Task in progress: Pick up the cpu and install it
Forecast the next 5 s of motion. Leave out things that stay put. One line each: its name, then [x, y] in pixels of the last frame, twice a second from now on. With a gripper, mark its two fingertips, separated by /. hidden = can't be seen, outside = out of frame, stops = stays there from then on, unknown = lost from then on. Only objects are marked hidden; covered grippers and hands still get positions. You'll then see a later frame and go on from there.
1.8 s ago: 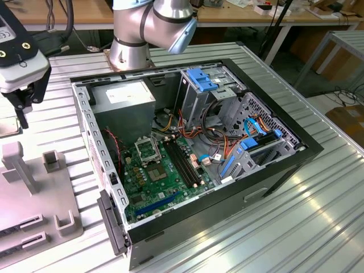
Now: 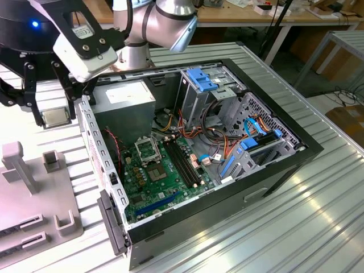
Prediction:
square silver CPU chip: [56, 118] [63, 116] [69, 115] [76, 114] [83, 113] [87, 112] [90, 112] [94, 111] [97, 110] [101, 110] [105, 109]
gripper: [69, 115]/[41, 120] [76, 114]/[49, 119] [82, 113]/[55, 118] [89, 112]/[62, 117] [95, 111]/[69, 115] [99, 110]/[74, 114] [102, 110]/[77, 114] [105, 109]/[81, 114] [108, 109]/[84, 113] [112, 108]/[89, 112] [117, 107]/[93, 111]

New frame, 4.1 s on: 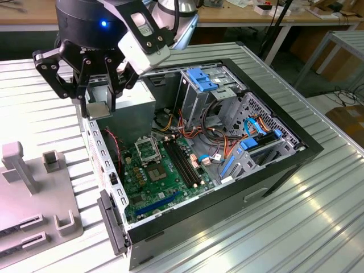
square silver CPU chip: [98, 110] [102, 110] [106, 109] [110, 109] [114, 109] [118, 109] [123, 108] [131, 107] [138, 106] [146, 105] [148, 106]
gripper: [109, 109]/[85, 113] [113, 108]/[89, 112] [118, 107]/[95, 111] [121, 107]/[98, 111] [123, 108]/[100, 112] [126, 108]/[104, 112] [133, 107]/[112, 111] [141, 106]/[120, 110] [148, 105]/[128, 108] [155, 104]/[135, 107] [158, 104]/[138, 108]

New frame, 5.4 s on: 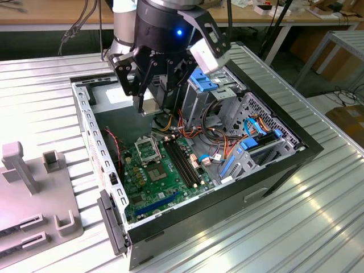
square silver CPU chip: [151, 107] [152, 107] [153, 108] [154, 108] [154, 109] [155, 109] [155, 110] [154, 111] [154, 112] stops

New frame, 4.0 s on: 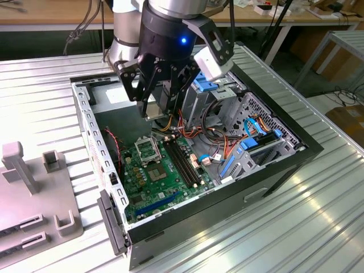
square silver CPU chip: [154, 112] [154, 113] [154, 114] [154, 115] [154, 116] [154, 116] [153, 117] stops
gripper: [162, 110]/[143, 114] [161, 111]/[143, 115] [161, 112]/[142, 116] [161, 113]/[142, 117] [161, 114]/[142, 118] [161, 115]/[142, 119] [161, 115]/[142, 119] stops

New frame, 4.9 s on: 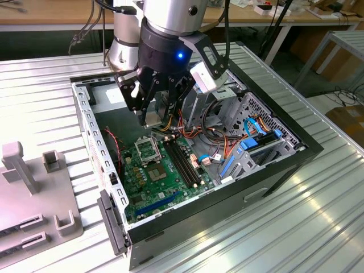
gripper: [160, 118]/[142, 122] [160, 118]/[142, 122] [160, 119]/[142, 123] [160, 120]/[142, 124] [160, 121]/[141, 125] [159, 122]/[141, 126] [159, 123]/[141, 127] stops

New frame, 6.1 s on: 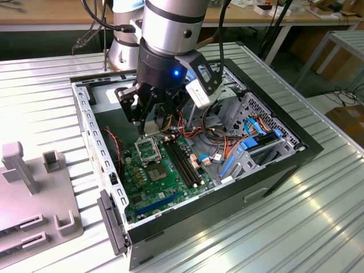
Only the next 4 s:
square silver CPU chip: [151, 128] [152, 128] [153, 129] [154, 129] [154, 130] [155, 131] [155, 133] stops
gripper: [158, 127]/[141, 131] [158, 127]/[141, 131] [159, 127]/[142, 131] [161, 126]/[144, 131] [161, 129]/[144, 133] [162, 131]/[145, 136] stops

